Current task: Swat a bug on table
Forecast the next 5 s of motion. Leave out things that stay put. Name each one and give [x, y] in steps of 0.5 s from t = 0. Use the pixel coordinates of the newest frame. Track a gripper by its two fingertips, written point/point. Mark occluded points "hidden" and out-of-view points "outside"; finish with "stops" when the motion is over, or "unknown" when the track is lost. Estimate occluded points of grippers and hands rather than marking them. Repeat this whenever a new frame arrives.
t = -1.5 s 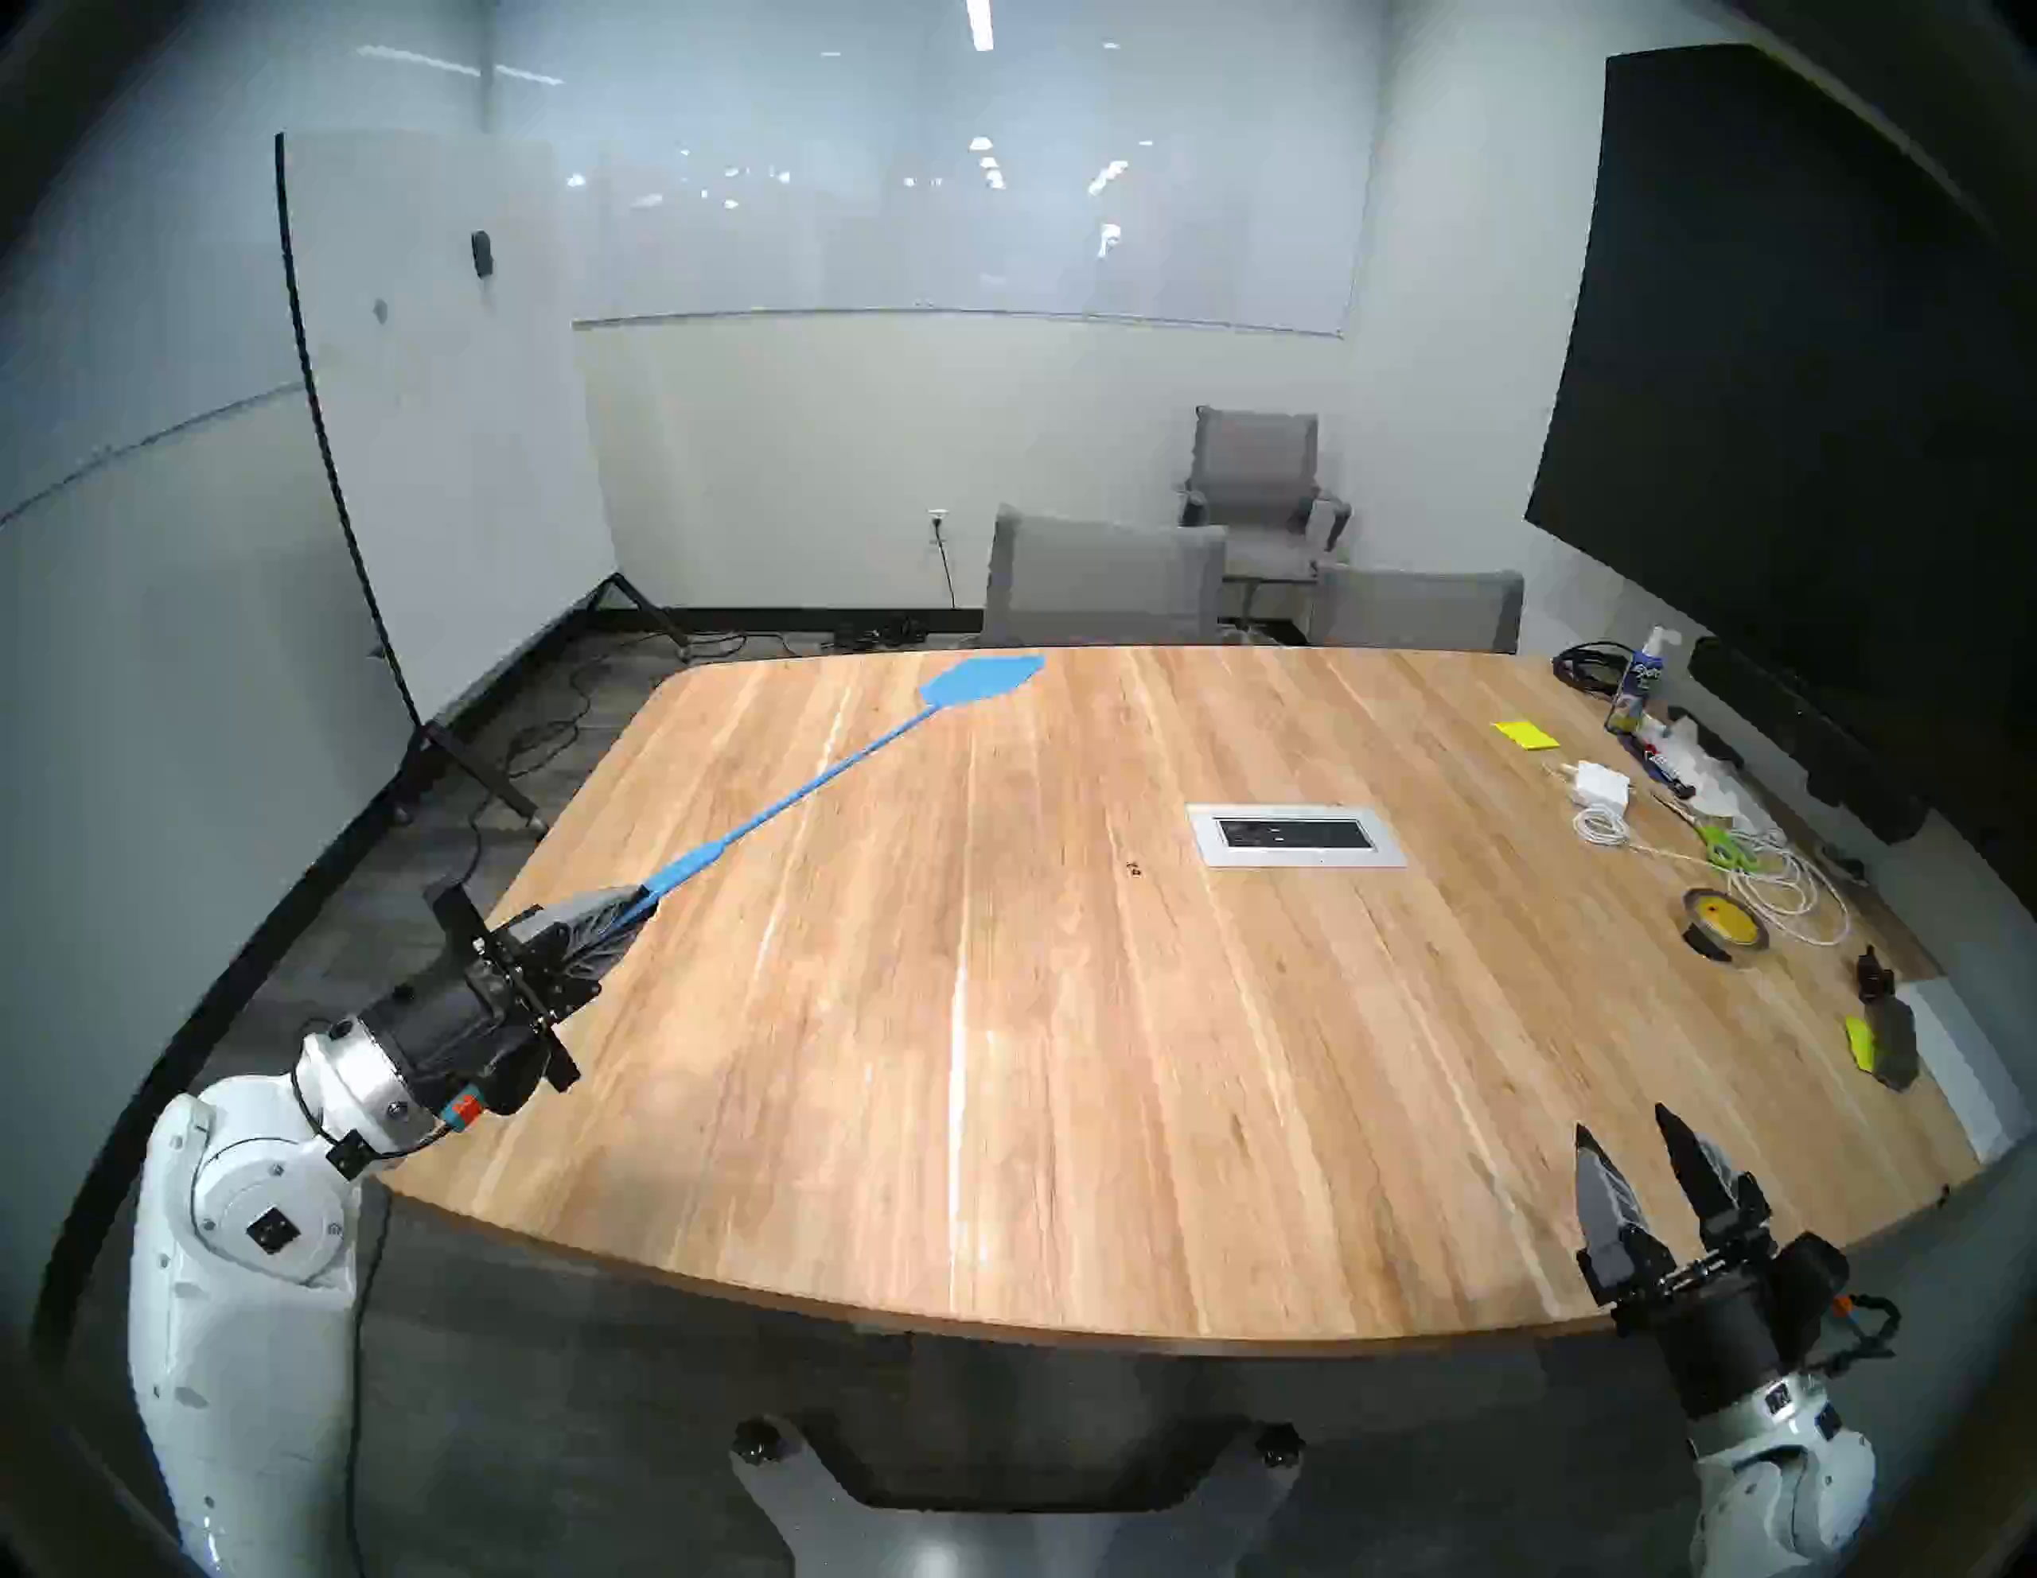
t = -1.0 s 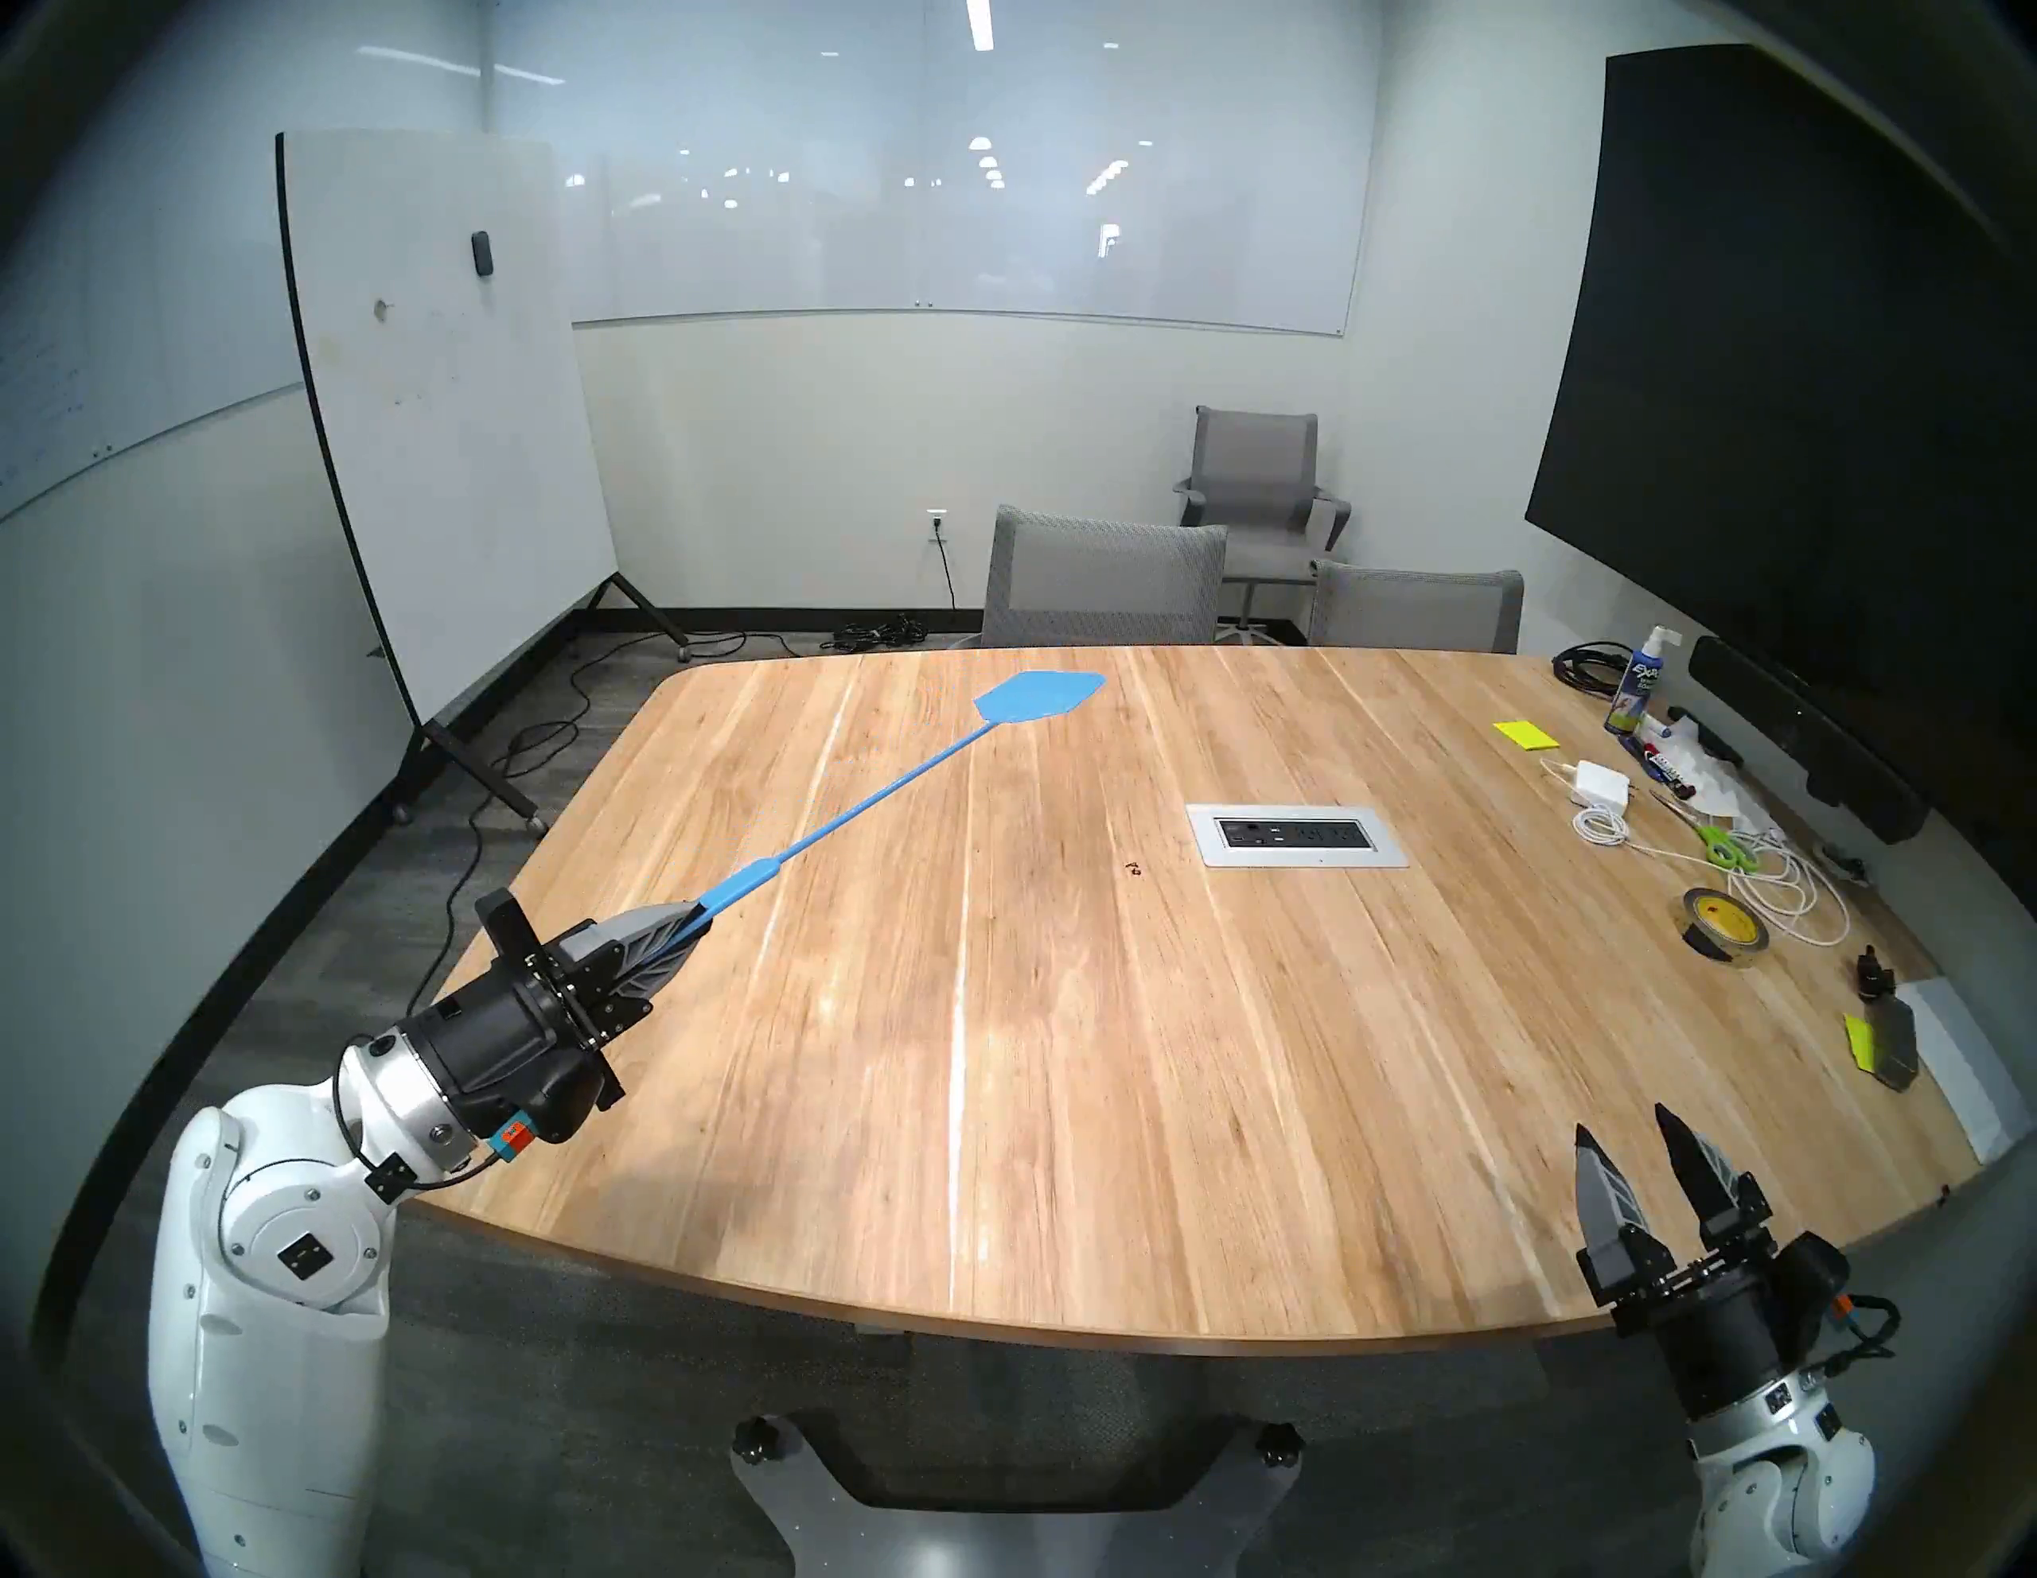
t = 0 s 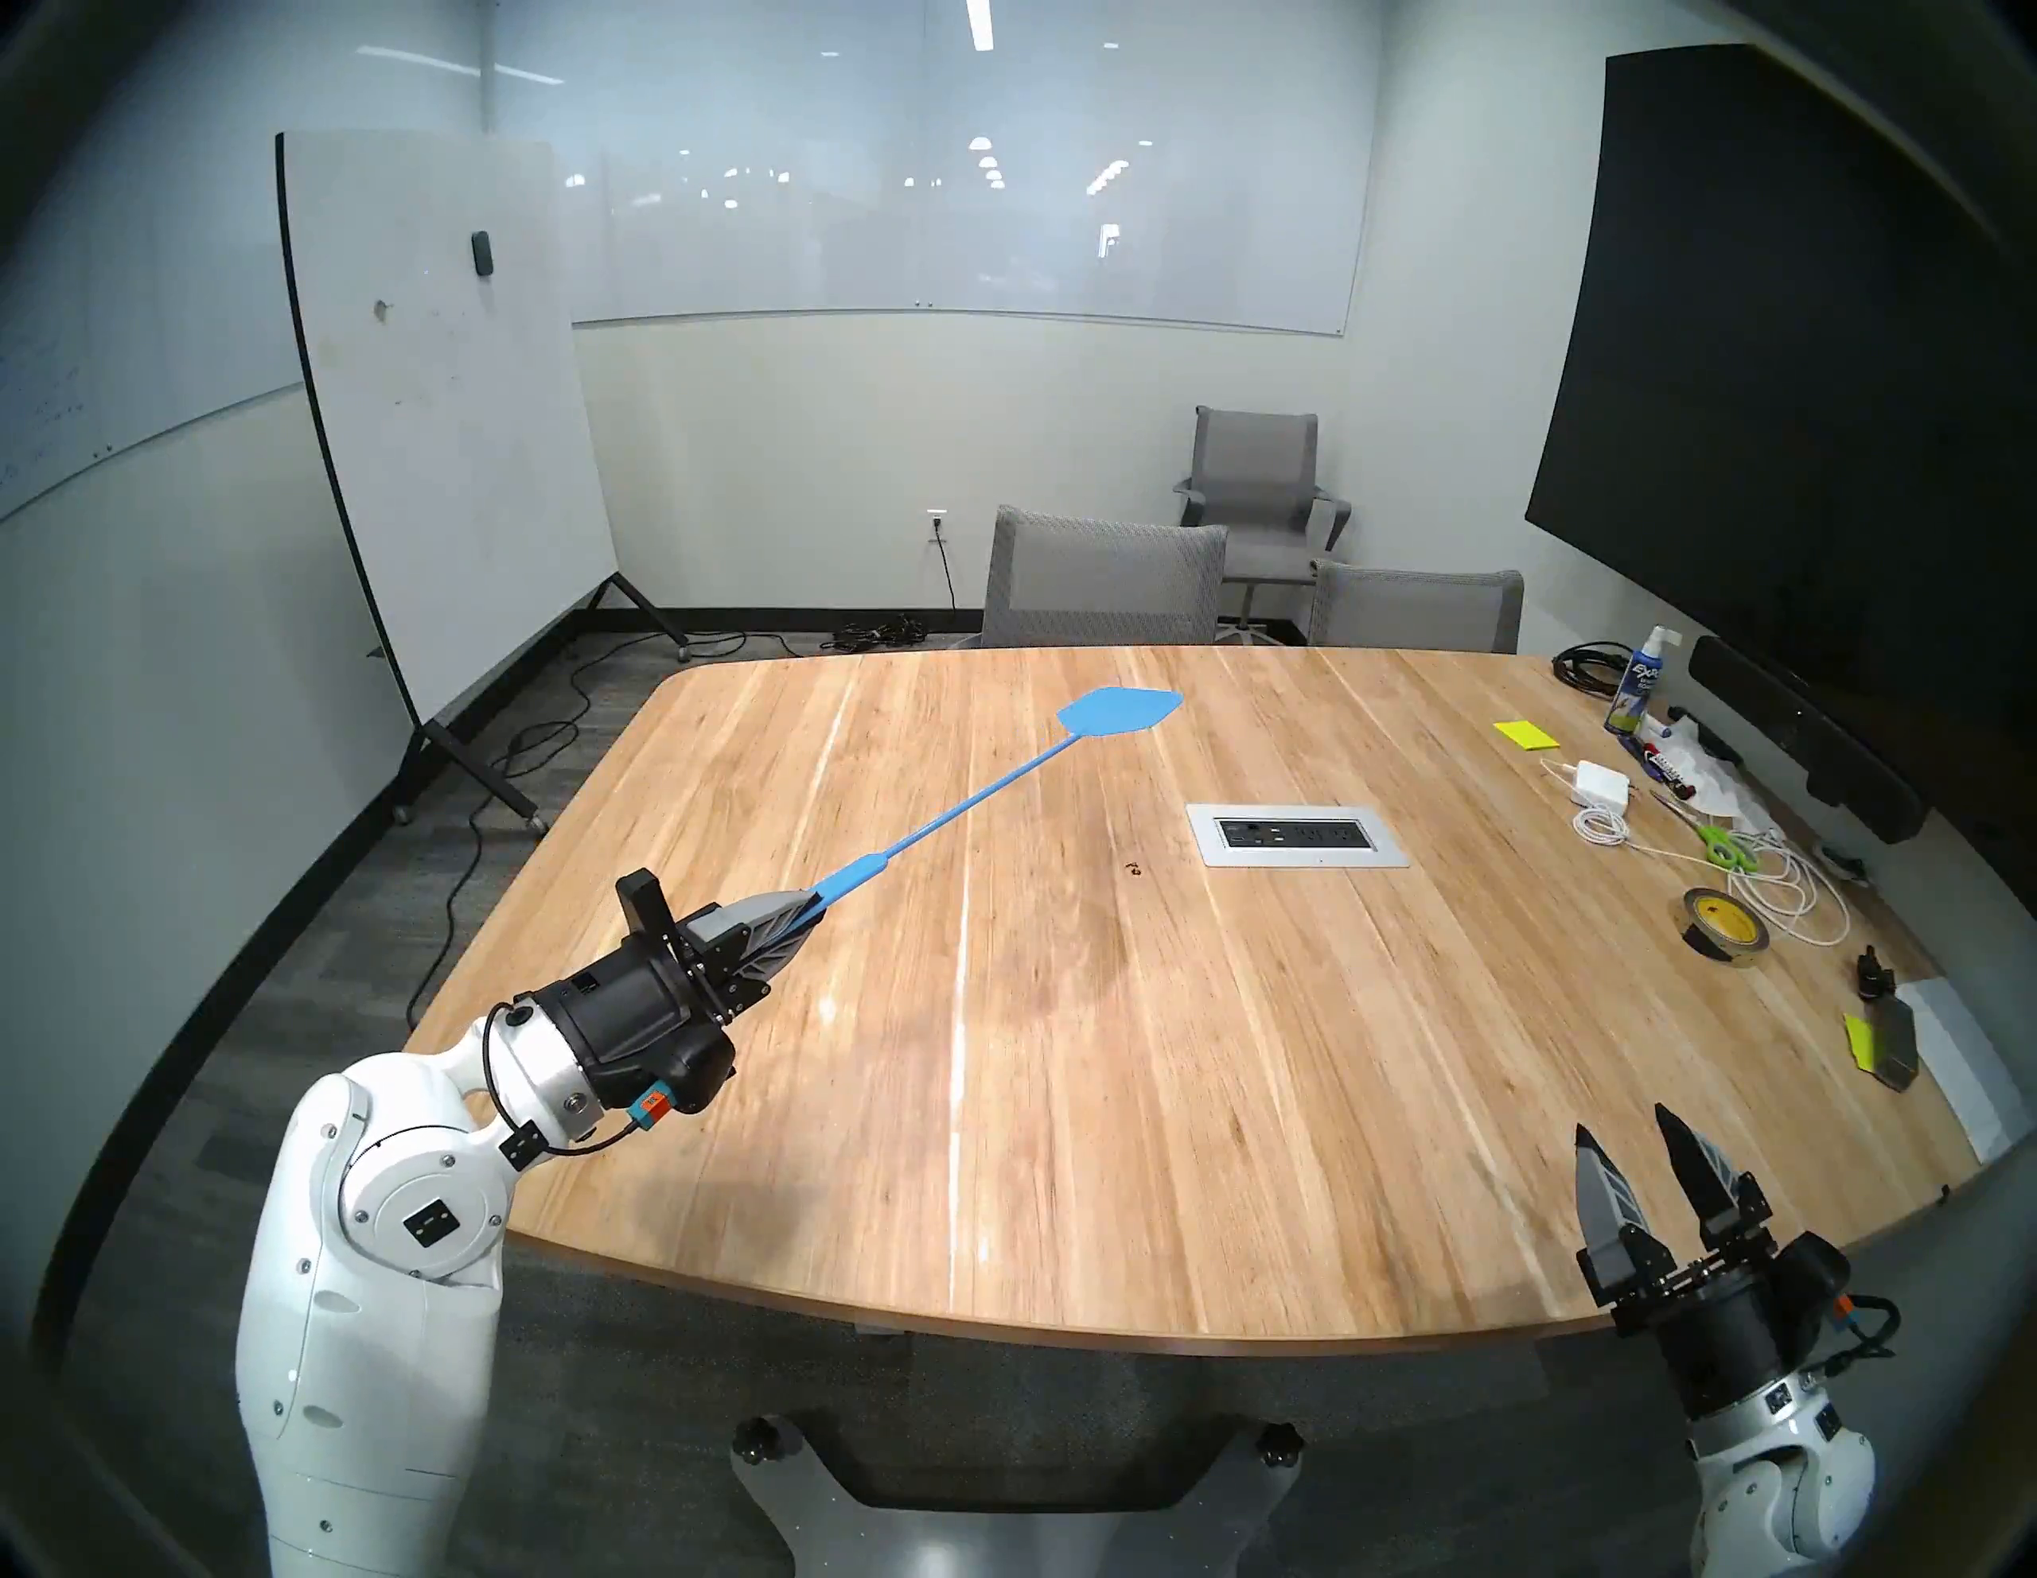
blue fly swatter: [990, 792] [993, 860] [996, 928] [954, 815] [949, 772] [1005, 821] [1034, 962] [1016, 834] [985, 676] [967, 589] [996, 783]
robot's left gripper: [820, 894]/[822, 903] [829, 885]/[832, 893] [842, 1061]/[841, 1069] [776, 875]/[777, 884] [751, 848]/[753, 857] [810, 871]/[812, 881] [866, 1097]/[864, 1106] [836, 916]/[837, 925] [759, 775]/[763, 786] [738, 664]/[744, 676] [825, 827]/[826, 837]

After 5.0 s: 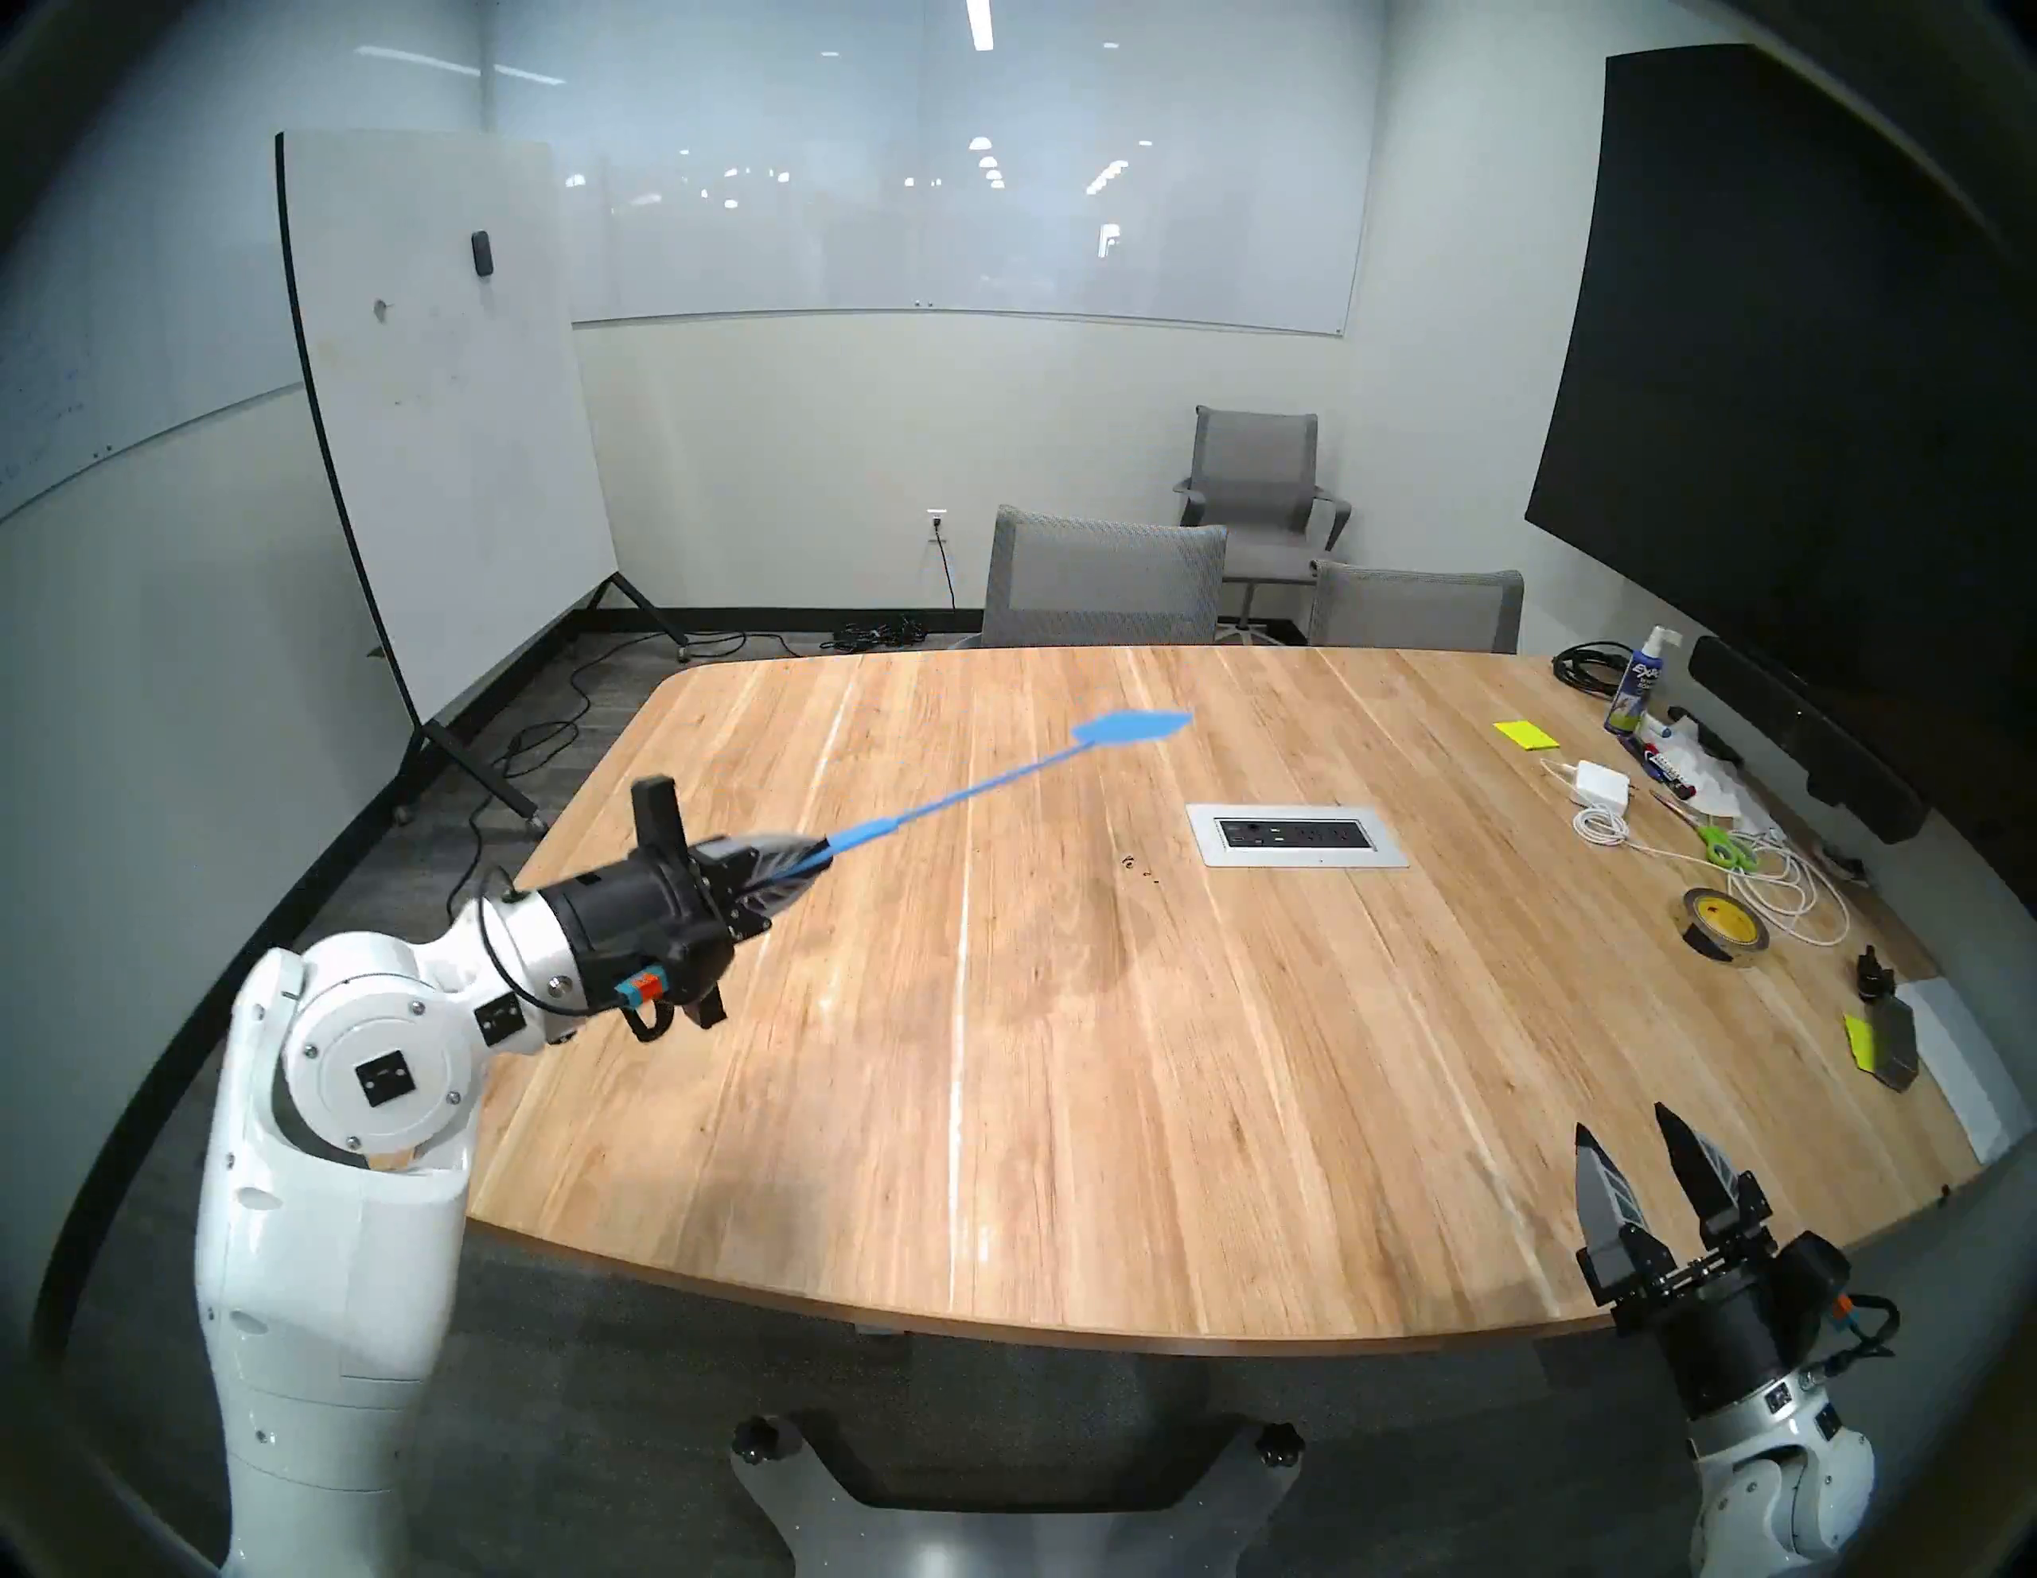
blue fly swatter: [996, 783] [970, 815] [943, 846] [895, 846] [833, 824] [776, 827] [726, 865] stops
robot's left gripper: [825, 827]/[826, 837] [865, 1135]/[864, 1144] [795, 967]/[796, 977] [729, 905]/[731, 912] [678, 886]/[681, 893] [643, 887]/[645, 894] [605, 896]/[612, 919] [587, 879]/[604, 970] [607, 907]/[588, 988] [615, 890]/[581, 959] [612, 920]/[587, 993]

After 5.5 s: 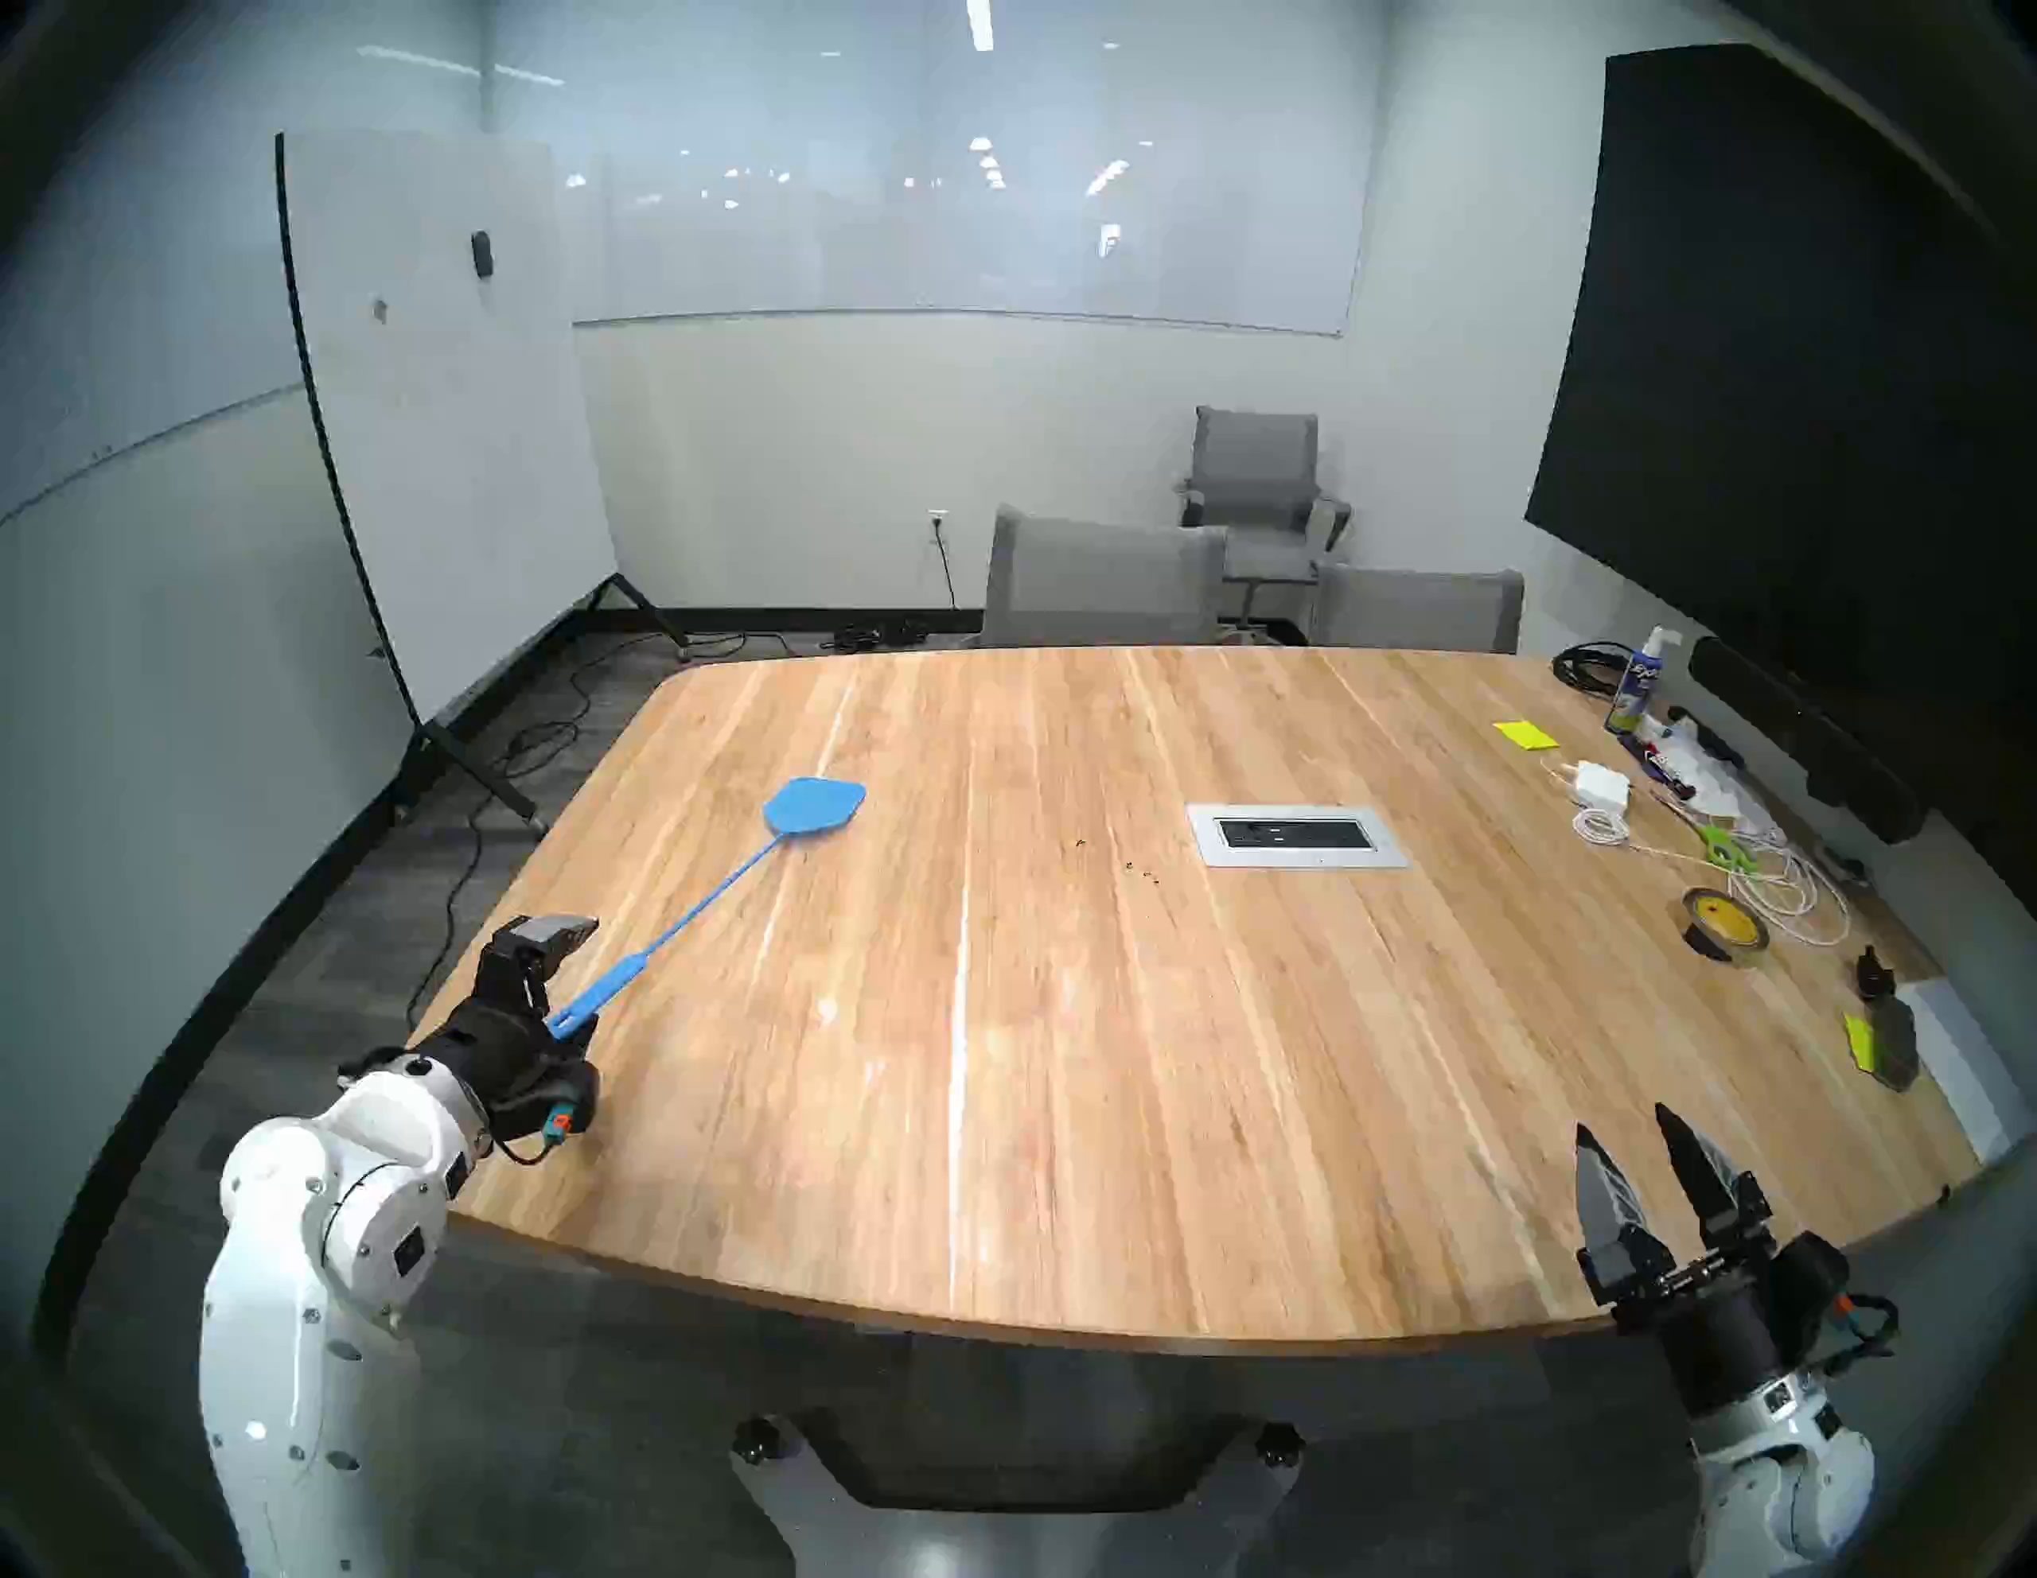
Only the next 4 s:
blue fly swatter: [716, 891] [721, 895] [727, 894] [736, 899] [747, 920] stops
robot's left gripper: [597, 922]/[598, 1009] [554, 944]/[581, 1032] [569, 942]/[613, 1030] [590, 928]/[642, 1016] [615, 950]/[666, 1034] [636, 964]/[670, 1037] [645, 928]/[686, 995] [661, 920]/[702, 1000] [665, 939]/[704, 1028]

